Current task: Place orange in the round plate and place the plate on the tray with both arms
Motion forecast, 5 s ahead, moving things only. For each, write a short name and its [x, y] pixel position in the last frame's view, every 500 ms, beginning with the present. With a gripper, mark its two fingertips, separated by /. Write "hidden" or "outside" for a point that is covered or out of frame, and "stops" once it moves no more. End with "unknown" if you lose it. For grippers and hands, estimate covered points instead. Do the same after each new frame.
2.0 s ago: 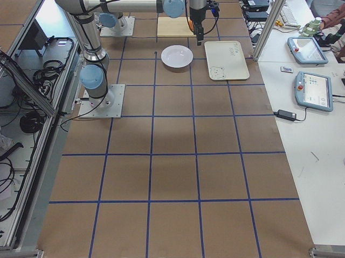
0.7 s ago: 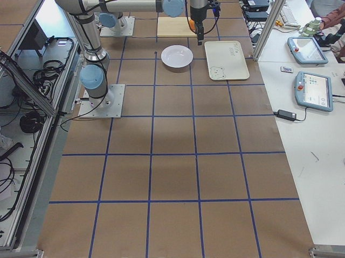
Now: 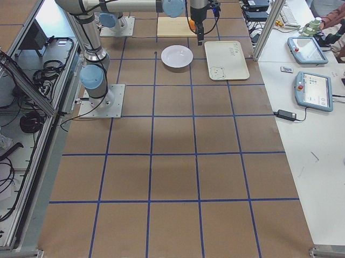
orange: [193, 25] [193, 25] [193, 25] [193, 25] [193, 25] [193, 25] [193, 25] [193, 25] [193, 24] [193, 24] [186, 37]
robot's left gripper: outside outside outside outside outside/[197, 1] [200, 9]/[203, 16] [196, 17]/[198, 23] [191, 19]/[193, 26] [191, 20]/[192, 26] [191, 22]/[193, 27] [183, 35]/[184, 41]

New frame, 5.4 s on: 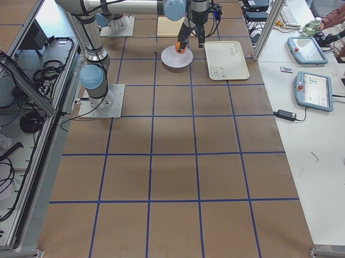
orange: [180, 47] [181, 51] [181, 54] hidden hidden hidden hidden hidden hidden hidden hidden
robot's left gripper: [178, 45]/[179, 51] [177, 51]/[179, 58] [179, 43]/[182, 50] [184, 19]/[186, 25] outside/[181, 6] outside outside stops
robot's right gripper: [199, 37]/[201, 48] [200, 36]/[202, 47] [202, 38]/[204, 48] [198, 43]/[200, 54] [189, 51]/[190, 63] [182, 56]/[181, 68] [181, 57]/[179, 70] [181, 57]/[179, 69] [178, 59]/[176, 69] [177, 61]/[176, 67] [178, 63]/[177, 64]

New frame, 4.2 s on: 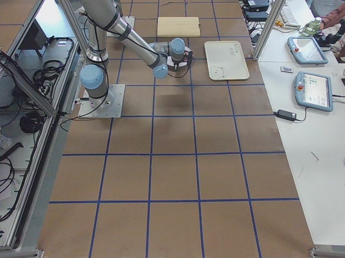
white round plate: [177, 56] [179, 55] [181, 54] [188, 52] [198, 50] [207, 48] [218, 50] [226, 53] stops
robot's right gripper: [177, 59]/[176, 68] [177, 63]/[176, 65] [180, 62]/[179, 63] [188, 60]/[188, 61] [195, 56]/[195, 56] [204, 52]/[204, 53] [224, 51]/[224, 52] [226, 56]/[226, 56] [229, 55]/[226, 64] [232, 61]/[229, 73] [216, 52]/[214, 63]

